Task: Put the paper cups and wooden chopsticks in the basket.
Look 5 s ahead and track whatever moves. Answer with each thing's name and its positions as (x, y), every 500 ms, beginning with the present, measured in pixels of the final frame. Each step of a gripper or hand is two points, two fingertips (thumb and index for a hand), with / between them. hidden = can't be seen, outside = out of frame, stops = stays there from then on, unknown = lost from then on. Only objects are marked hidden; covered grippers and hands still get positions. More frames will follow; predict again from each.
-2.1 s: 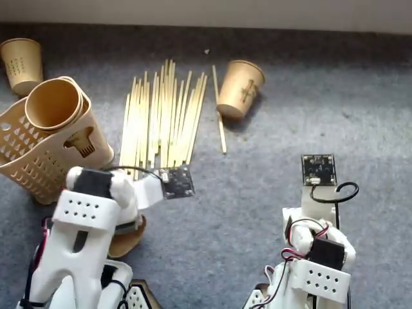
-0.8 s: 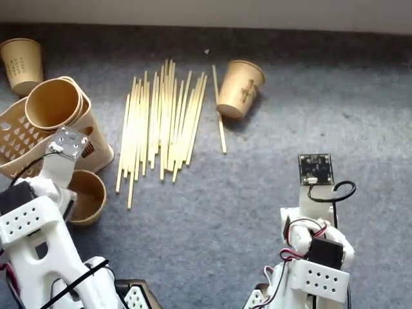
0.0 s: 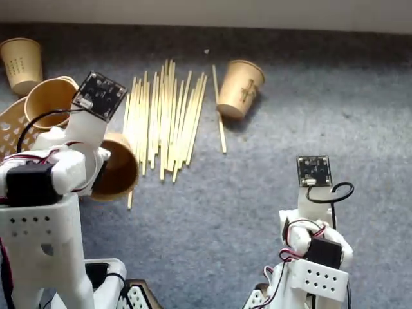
brown paper cup: (109, 166) (57, 107) (41, 78) (54, 89) (58, 104) (56, 108) stops
left gripper: (88, 162)/(93, 164) (33, 111)/(38, 112) (18, 84)/(22, 84) (30, 91)/(35, 91) (30, 101)/(39, 101) (13, 89)/(32, 84) (65, 72)/(88, 69) (182, 79)/(200, 84) (204, 100)/(219, 106) (219, 116)/(233, 122) (235, 118)/(249, 126)

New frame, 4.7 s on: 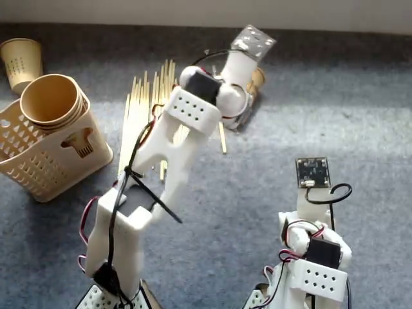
brown paper cup: (240, 89) (240, 89) (241, 90) (239, 95) (237, 99) (236, 105) (239, 113) (241, 120) (239, 123) (141, 84) (83, 72)
single wooden chopstick: (219, 109) (219, 109) (219, 109) (217, 110) (216, 111) (217, 111) (228, 109) (236, 108) (231, 109) stops
left gripper: (227, 121)/(241, 128) (239, 116)/(255, 125) (223, 113)/(237, 119) (217, 105)/(230, 111) (210, 97)/(224, 103) (206, 94)/(220, 98) (214, 106)/(227, 109) (220, 116)/(231, 119) (222, 118)/(228, 121) (119, 89)/(125, 91) (58, 81)/(67, 82)

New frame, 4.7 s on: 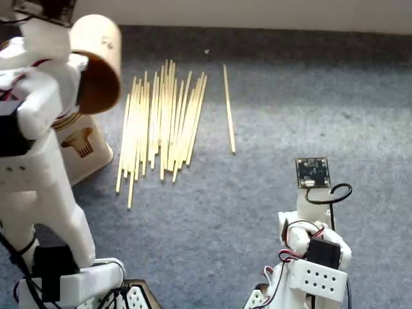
brown paper cup: (55, 108) (55, 108) (55, 108) (55, 108) (55, 109) (55, 110) (58, 114) (74, 114) (109, 131) (136, 136) (132, 123)
brown paper cup: (92, 64) (76, 78) (61, 91) (45, 104) (47, 104) (50, 104) (55, 108) (72, 108) (109, 128) (137, 135) (133, 121)
beige plastic basket: (53, 143) (53, 143) (53, 143) (53, 143) (53, 143) (53, 144) (54, 146) (63, 140) (86, 139) (104, 133) (100, 130)
left gripper: (68, 74)/(73, 76) (51, 85)/(63, 86) (35, 96)/(53, 97) (18, 107)/(42, 107) (12, 127)/(31, 125) (5, 146)/(20, 143) (1, 165)/(15, 160) (18, 153)/(26, 152) (37, 140)/(43, 140) (52, 128)/(57, 128) (49, 131)/(54, 130)

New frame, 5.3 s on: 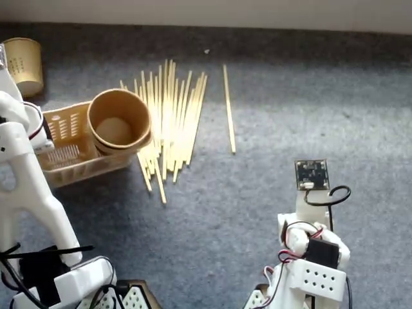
brown paper cup: (118, 124) (218, 178) (268, 210) (276, 191) (276, 183) (276, 183) (276, 183) (271, 178) (269, 176) stops
brown paper cup: (119, 121) (220, 178) (271, 211) (278, 187) (278, 178) (278, 178) (278, 178) (274, 173) (272, 172) stops
brown paper cup: (23, 66) (23, 66) (23, 66) (23, 66) (23, 66) (23, 66) (23, 66) (23, 66) (23, 66) (27, 81) (46, 118)
beige plastic basket: (89, 142) (191, 161) (241, 188) (249, 185) (250, 183) (250, 183) (250, 183) (245, 178) stops
left gripper: (40, 143)/(45, 142) (135, 146)/(141, 148) (197, 159)/(202, 163) (207, 154)/(219, 161) (145, 111)/(203, 131) (77, 117)/(144, 125) (85, 169)/(147, 181) (93, 170)/(147, 180) (106, 217)/(153, 227) stops
right gripper: (298, 231)/(305, 231) (298, 231)/(305, 231) (327, 237)/(333, 239) (333, 237)/(338, 240) (324, 234)/(330, 236) (317, 232)/(323, 233) (310, 230)/(317, 231) (301, 230)/(307, 230) stops
hand on the left: outside outside outside outside outside outside outside outside outside (51, 150)/(33, 144) (47, 138)/(39, 116)

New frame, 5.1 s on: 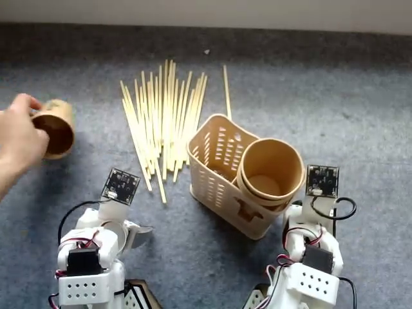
brown paper cup: (51, 129) (101, 150) (101, 152) (101, 152) (101, 152) (101, 152) (101, 152) (103, 148) (108, 139) (129, 133) (209, 142)
left gripper: (106, 217)/(153, 228) (106, 217)/(153, 228) (106, 217)/(153, 228) (103, 208)/(152, 219) (97, 193)/(150, 204) (66, 153)/(126, 161) (41, 135)/(96, 134) (57, 143)/(93, 145) (78, 136)/(97, 138) (110, 131)/(115, 133) (184, 135)/(189, 139)

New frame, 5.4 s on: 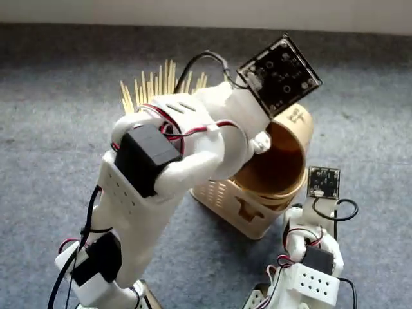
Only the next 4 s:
brown paper cup: (270, 176) (268, 179) (268, 177) (268, 177) (268, 177) (268, 178) (267, 177) (261, 176) (265, 176)
brown paper cup: (272, 171) (268, 175) (270, 173) (269, 173) (269, 174) (269, 176) (267, 175) (262, 173) (267, 174)
brown paper cup: (273, 149) (260, 173) (272, 167) (271, 169) (270, 171) (270, 173) (268, 172) (262, 170) (267, 170)
left gripper: (243, 138)/(248, 143) (238, 164)/(243, 169) (229, 140)/(281, 173) (223, 142)/(272, 170) (217, 143)/(263, 168) (183, 107)/(241, 133) (160, 103)/(218, 123) (164, 126)/(209, 142) (188, 145)/(208, 154)
right gripper: (298, 231)/(305, 232) (296, 234)/(303, 234) (296, 234)/(303, 234) (296, 234)/(303, 234) (296, 234)/(303, 234) (297, 234)/(303, 234) (317, 232)/(323, 234) (331, 234)/(337, 237) (331, 237)/(337, 239)

